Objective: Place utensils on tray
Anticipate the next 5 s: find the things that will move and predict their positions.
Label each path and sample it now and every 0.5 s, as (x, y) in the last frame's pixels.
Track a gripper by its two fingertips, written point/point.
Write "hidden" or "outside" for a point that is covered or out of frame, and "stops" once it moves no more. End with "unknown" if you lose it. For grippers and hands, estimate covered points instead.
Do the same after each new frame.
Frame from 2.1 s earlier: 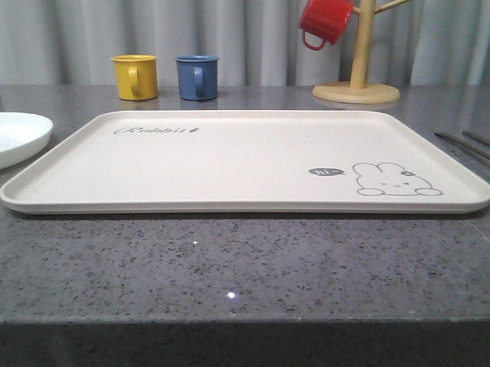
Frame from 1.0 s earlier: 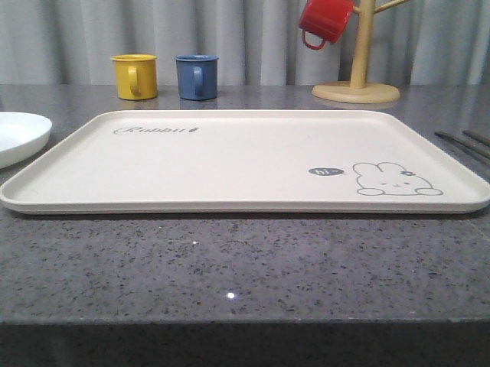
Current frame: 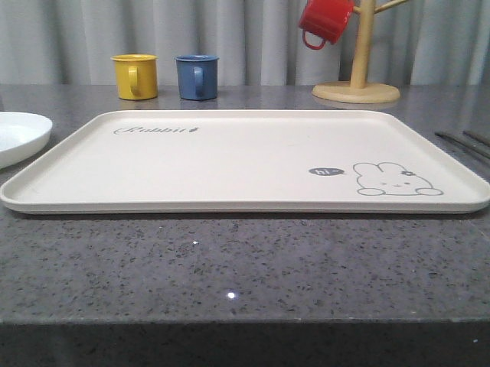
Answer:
white plate: (20, 139) (20, 139) (20, 139) (20, 139) (20, 139) (30, 106) (84, 71) (143, 124) (160, 149) stops
left gripper: outside outside outside outside outside outside (41, 56)/(31, 63) (83, 111)/(72, 118) (103, 68)/(70, 77) outside outside

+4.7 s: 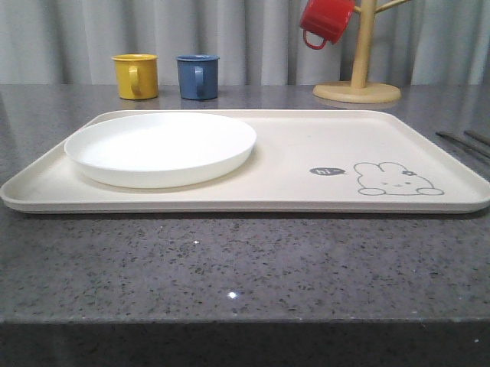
metal fork: (465, 145) (465, 145) (465, 145) (465, 145) (465, 145) (464, 145) (456, 130) (365, 108) (296, 161) (292, 164) (292, 164)
right gripper: outside outside outside outside (481, 137)/(488, 141) (476, 164)/(488, 168) (478, 147)/(488, 151) (344, 102)/(356, 107) (289, 157)/(300, 160) (276, 147)/(307, 153) (391, 79)/(421, 78)

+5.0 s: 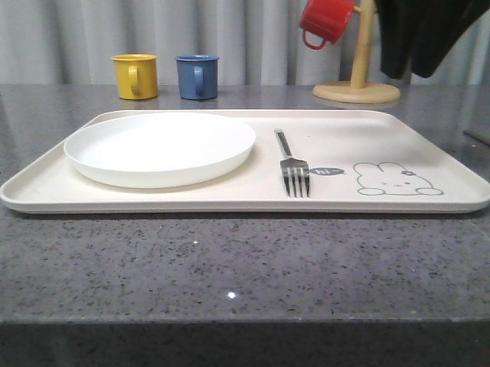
pair of metal chopsticks: (478, 138) (477, 138) (477, 138) (469, 121) (422, 107) (353, 140) (335, 159) stops
right gripper: (394, 77)/(423, 76) outside outside outside (439, 121)/(448, 126) (352, 140)/(370, 147) (334, 152)/(356, 159) (442, 78)/(468, 79) outside outside outside

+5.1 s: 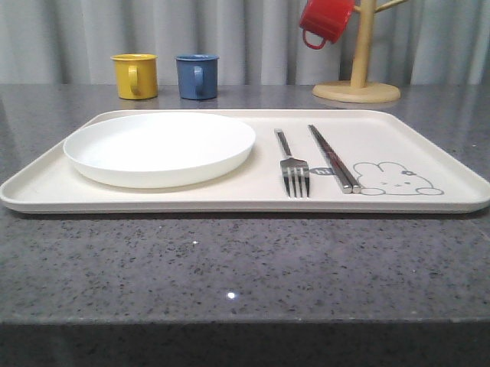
metal spoon: hidden (470, 98) (411, 133) (396, 164) stops
right gripper: outside outside (394, 127)/(405, 130) (381, 159)/(393, 162) outside outside outside outside outside outside outside

